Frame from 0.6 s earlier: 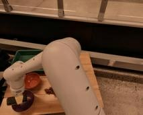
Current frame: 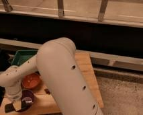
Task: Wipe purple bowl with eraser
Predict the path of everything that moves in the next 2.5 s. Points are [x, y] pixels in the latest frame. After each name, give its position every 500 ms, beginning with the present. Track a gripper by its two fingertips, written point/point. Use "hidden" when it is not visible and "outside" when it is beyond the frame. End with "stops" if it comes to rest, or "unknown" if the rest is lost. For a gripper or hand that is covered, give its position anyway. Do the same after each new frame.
black eraser: [15, 107] [21, 99] [16, 100] [19, 103] [22, 98] [18, 98]
robot's right gripper: [16, 106]/[16, 105] [22, 101]/[22, 100] [21, 97]/[21, 96] [18, 103]/[17, 102] [26, 99]/[26, 98] [20, 96]/[20, 95]

